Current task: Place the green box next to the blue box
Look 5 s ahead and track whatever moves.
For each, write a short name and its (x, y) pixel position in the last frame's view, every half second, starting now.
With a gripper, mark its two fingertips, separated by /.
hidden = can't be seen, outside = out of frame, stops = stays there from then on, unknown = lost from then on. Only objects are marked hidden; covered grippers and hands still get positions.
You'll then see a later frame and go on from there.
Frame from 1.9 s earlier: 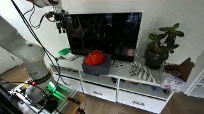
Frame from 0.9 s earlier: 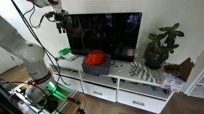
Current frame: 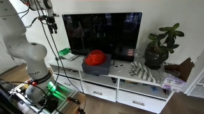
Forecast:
gripper: (56, 34)/(53, 34) (58, 37)/(56, 37) (58, 38)/(57, 37) (58, 41)/(57, 40) (60, 46)/(58, 45) (63, 49)/(61, 47) (63, 49)/(62, 47) (66, 51)/(64, 49) (66, 52)/(64, 50) (66, 53)/(64, 51) (65, 52)/(65, 52)

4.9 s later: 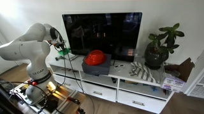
green box: (64, 52) (63, 51) (59, 50) (55, 50) (51, 49) (53, 51) (54, 52) (54, 52) (59, 54) (64, 56) (68, 58)
gripper: (65, 52)/(65, 52) (64, 51)/(64, 51) (59, 50)/(58, 50) (52, 49)/(52, 49) (51, 49)/(51, 49) (53, 51)/(52, 51) (54, 52)/(54, 52) (54, 52)/(54, 52) (57, 57)/(56, 57) (65, 59)/(64, 58) (68, 59)/(68, 59)

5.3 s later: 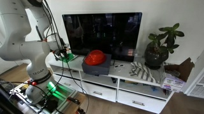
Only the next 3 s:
green box: (68, 58) (70, 60) (73, 59) (74, 60) (74, 62) stops
gripper: (68, 59)/(68, 59) (71, 62)/(71, 61) (76, 61)/(75, 61) (77, 61)/(77, 61) (78, 62)/(78, 62) (79, 62)/(76, 61) (76, 59)/(71, 57)

